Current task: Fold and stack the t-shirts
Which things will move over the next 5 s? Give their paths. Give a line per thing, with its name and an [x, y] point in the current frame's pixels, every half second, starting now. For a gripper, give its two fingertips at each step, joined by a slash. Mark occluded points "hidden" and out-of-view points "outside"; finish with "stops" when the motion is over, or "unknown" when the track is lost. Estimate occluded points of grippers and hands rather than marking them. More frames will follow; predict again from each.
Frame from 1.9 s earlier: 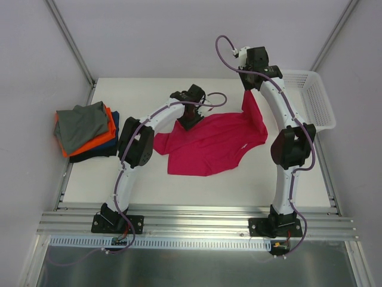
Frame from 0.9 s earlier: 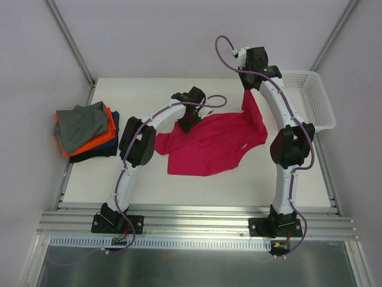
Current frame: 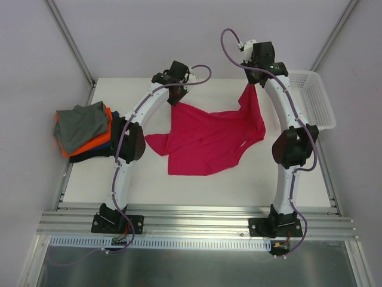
magenta t-shirt: [209, 135] [213, 113] [215, 97] [216, 96] [219, 105] [216, 101] [227, 96] [238, 99] [220, 111] [206, 118] [202, 115]
robot's left gripper: [172, 103]/[172, 103] [156, 65]/[156, 66] [138, 45]/[139, 45] [100, 41]/[100, 42] [94, 43]/[95, 44] [117, 44]/[117, 44] [113, 42]/[114, 43] [93, 46]/[94, 46] [121, 48]/[122, 48] [140, 72]/[140, 72] [137, 74]/[137, 75]
robot's right gripper: [253, 78]/[253, 78] [280, 54]/[280, 54] [309, 46]/[309, 46] [335, 54]/[335, 54] [358, 51]/[358, 51] [320, 52]/[320, 52] [346, 57]/[346, 57] [378, 70]/[378, 70] [335, 42]/[335, 42] [279, 72]/[279, 72] [263, 81]/[263, 81]

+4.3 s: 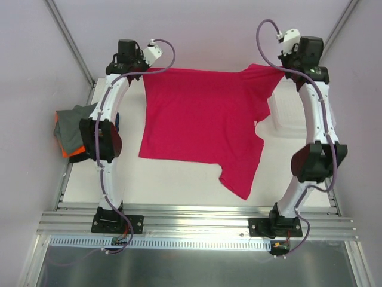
magenta t-shirt: [208, 120] [202, 114] [201, 117] [204, 116] [207, 114] [220, 122] [229, 132] [209, 138] [203, 137] [201, 138] [199, 143]
robot's left gripper: [138, 68]/[139, 69] [138, 74]/[139, 74] [135, 85]/[135, 85] [137, 86]/[138, 86] [146, 73]/[147, 73] [110, 68]/[111, 69] [98, 59]/[98, 60] [129, 93]/[129, 93] [136, 88]/[136, 88] [136, 87]/[136, 87] [137, 98]/[137, 99]
robot's right gripper: [290, 67]/[290, 67] [266, 78]/[266, 78] [260, 86]/[260, 86] [259, 89]/[259, 89] [278, 73]/[278, 73] [335, 83]/[335, 83] [375, 93]/[375, 93] [304, 91]/[304, 91] [277, 83]/[277, 83] [267, 87]/[267, 87] [257, 99]/[257, 99]

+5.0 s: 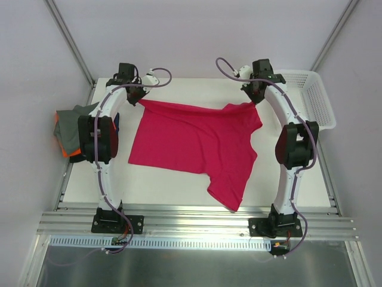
magenta t-shirt: [199, 143] [200, 144] [201, 136] [201, 135] [200, 137] [200, 143] stops
robot's left gripper: [137, 100]/[137, 101] [136, 102]/[137, 102] [139, 86]/[139, 87] [142, 85]/[143, 85] [142, 92]/[142, 93] [142, 102]/[142, 102] [140, 106]/[141, 106] [138, 108]/[138, 108] [139, 108]/[140, 109] [141, 110]/[142, 110] [141, 118]/[141, 118]
robot's right gripper: [255, 101]/[255, 101] [257, 104]/[257, 104] [271, 89]/[271, 89] [265, 89]/[265, 89] [263, 95]/[263, 95] [258, 106]/[258, 106] [256, 118]/[256, 118] [257, 119]/[257, 119] [264, 115]/[264, 115] [264, 120]/[264, 120] [262, 123]/[262, 123]

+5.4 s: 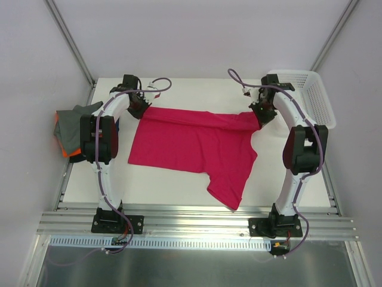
robot's left gripper: [141, 117]/[141, 117] [141, 117]/[141, 117] [135, 104]/[147, 114] [147, 94]/[161, 102] [147, 99]/[161, 105] [148, 99]/[162, 105] [147, 96]/[161, 102] [146, 101]/[161, 106] [146, 100]/[161, 105] [147, 102]/[162, 107] [141, 131]/[157, 134]
robot's right gripper: [260, 127]/[260, 127] [257, 131]/[257, 131] [253, 131]/[261, 126] [230, 121]/[236, 118] [225, 131]/[230, 127] [214, 141]/[219, 137] [225, 129]/[231, 125] [230, 128]/[236, 125] [235, 140]/[241, 137] [238, 133]/[244, 130] [240, 159]/[246, 157]

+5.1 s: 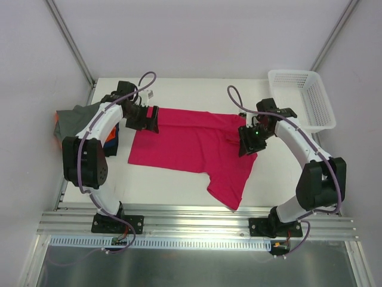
magenta t-shirt: [200, 146] [200, 146] [200, 146] [201, 143] [202, 141] [202, 140] [202, 140] [202, 140] [202, 141] [202, 140] [203, 137]
robot's left gripper: [142, 130]/[158, 132] [150, 137]/[164, 136] [154, 132]/[168, 130] [156, 129]/[169, 127] [156, 127]/[170, 124] [157, 125]/[171, 123] [157, 125]/[171, 123] [158, 126]/[171, 125] [153, 116]/[168, 116] [154, 116]/[169, 117] [156, 112]/[170, 112]
robot's right gripper: [239, 156]/[247, 154] [233, 149]/[240, 150] [232, 146]/[239, 147] [234, 135]/[241, 137] [233, 134]/[241, 136] [235, 129]/[242, 131] [235, 129]/[242, 131] [238, 122]/[246, 126] [237, 122]/[245, 126] [238, 121]/[246, 126] [239, 118]/[246, 123]

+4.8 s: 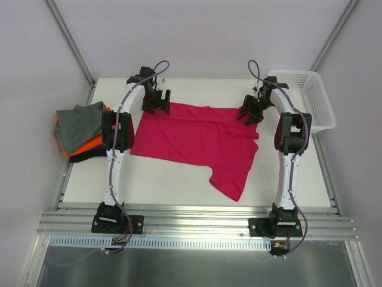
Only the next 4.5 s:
magenta t-shirt: [202, 139] [205, 134] [206, 132] stops
robot's left gripper: [155, 114]/[170, 114] [157, 111]/[171, 111] [157, 110]/[172, 110] [142, 91]/[162, 94] [143, 147]/[157, 147] [144, 149]/[156, 147] [140, 140]/[153, 138] [140, 137]/[153, 135] stops
robot's right gripper: [238, 120]/[246, 124] [241, 114]/[249, 118] [243, 111]/[251, 115] [256, 100]/[267, 102] [247, 177]/[255, 182] [249, 182]/[256, 186] [249, 185]/[255, 188] [242, 185]/[248, 188] stops

